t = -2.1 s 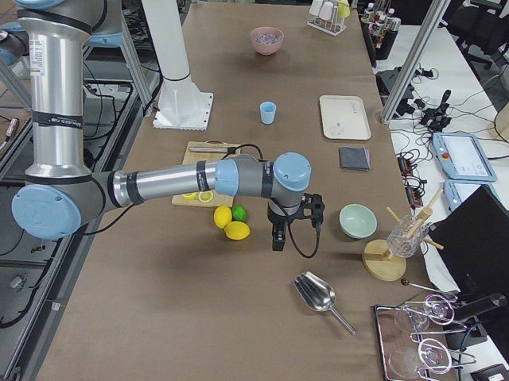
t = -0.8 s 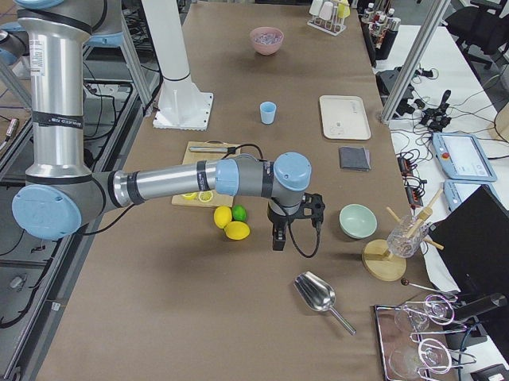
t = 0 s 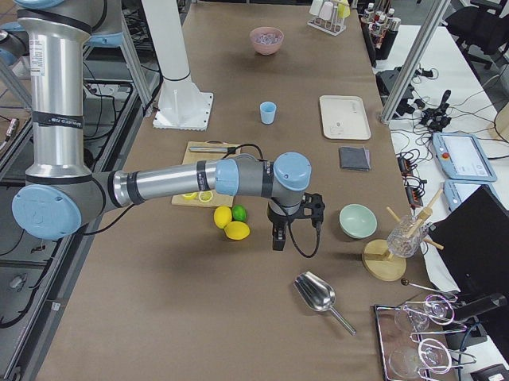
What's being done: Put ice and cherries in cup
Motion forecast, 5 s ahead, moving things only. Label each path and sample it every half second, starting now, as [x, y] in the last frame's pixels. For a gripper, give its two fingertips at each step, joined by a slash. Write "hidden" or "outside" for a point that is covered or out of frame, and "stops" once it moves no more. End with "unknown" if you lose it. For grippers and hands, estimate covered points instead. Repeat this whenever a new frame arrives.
robot's left gripper: outside outside outside outside outside outside outside outside outside/[294, 7] [291, 8]/[286, 15] [280, 20]/[275, 27]

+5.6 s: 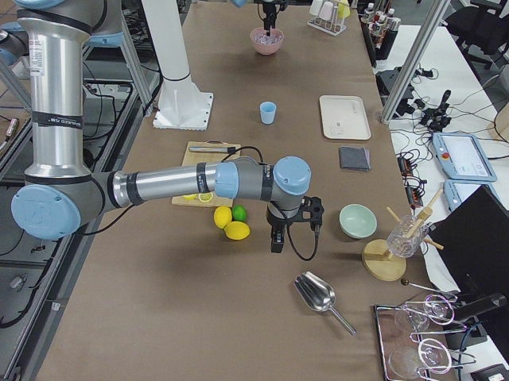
robot's left gripper: [272, 33]/[267, 40] [271, 36]/[267, 42] [270, 40]/[266, 45] [270, 42]/[267, 46] [270, 42]/[267, 47] [268, 44]/[265, 49] [267, 46]/[265, 48] [266, 46]/[265, 47] [268, 42]/[264, 47] stops

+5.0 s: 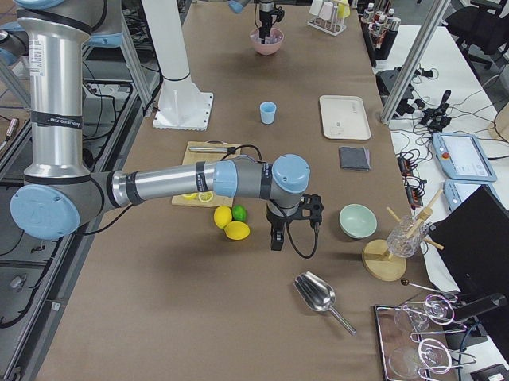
clear ice cube: [262, 41] [262, 41] [262, 41] [261, 41] [261, 41] [261, 41] [263, 37] [265, 33] [273, 29] [280, 40] [278, 63]
robot's left gripper: [267, 41]/[262, 47] [266, 42]/[261, 49] [265, 43]/[260, 50] [263, 43]/[258, 50] [263, 45]/[258, 50] [262, 45]/[260, 49] [264, 44]/[261, 47] [267, 33]/[264, 37] [272, 28]/[270, 31] [282, 39]/[281, 40] [280, 69]/[278, 70]
robot's right gripper: [275, 219]/[275, 246] [274, 219]/[273, 246] [274, 219]/[273, 246] [273, 219]/[272, 246] [272, 219]/[271, 246] [272, 218]/[272, 245] [273, 215]/[272, 242] [275, 212]/[274, 239] [276, 208]/[276, 235] stops

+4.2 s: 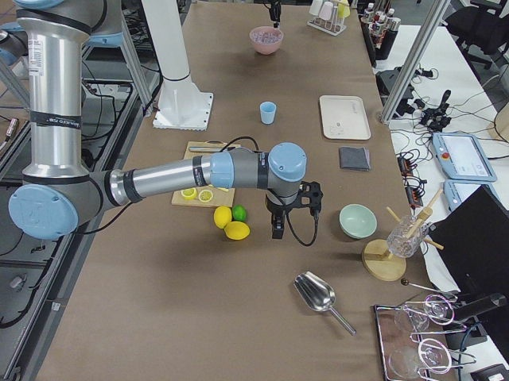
clear ice cube: [276, 27] [282, 48] [274, 72] [267, 92] [267, 99] [266, 104] hidden hidden hidden hidden hidden
robot's left gripper: [277, 29]/[275, 32] [282, 49]/[281, 50] [276, 78]/[274, 79] [266, 94]/[264, 95] [265, 101]/[264, 103] [268, 103]/[267, 105] [269, 101]/[266, 105] [276, 89]/[273, 92] [281, 55]/[277, 61] [279, 28]/[275, 36] [275, 23]/[270, 30]

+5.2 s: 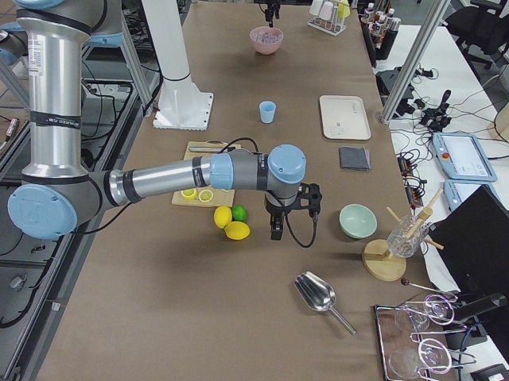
robot's left gripper: [276, 24]/[270, 31] [277, 28]/[272, 35] [278, 35]/[274, 41] [278, 36]/[274, 42] [278, 37]/[274, 43] [278, 38]/[274, 43] stops

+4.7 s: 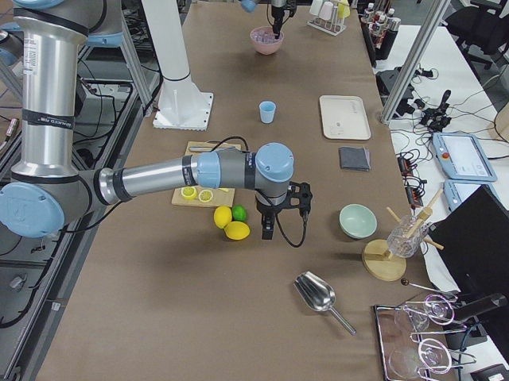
clear ice cube: [277, 37] [277, 33] [277, 28] [284, 29] [289, 42] [279, 65] [270, 87] hidden hidden hidden hidden
robot's left gripper: [276, 41]/[275, 43] [275, 39]/[274, 41] [274, 30]/[273, 32] [286, 30]/[285, 32] [291, 48]/[291, 49] [274, 76]/[274, 77] [265, 95]/[264, 97] [266, 102]/[265, 103] [266, 101]/[265, 105] [277, 85]/[275, 92] [301, 55]/[300, 64]
robot's right gripper: [268, 208]/[267, 235] [268, 208]/[267, 235] [268, 206]/[267, 233] [269, 204]/[268, 231] [268, 204]/[267, 231] [266, 206]/[265, 233] [266, 206]/[265, 233] [266, 206]/[265, 233] [266, 206]/[265, 233] [274, 196]/[275, 222] [288, 164]/[290, 186]

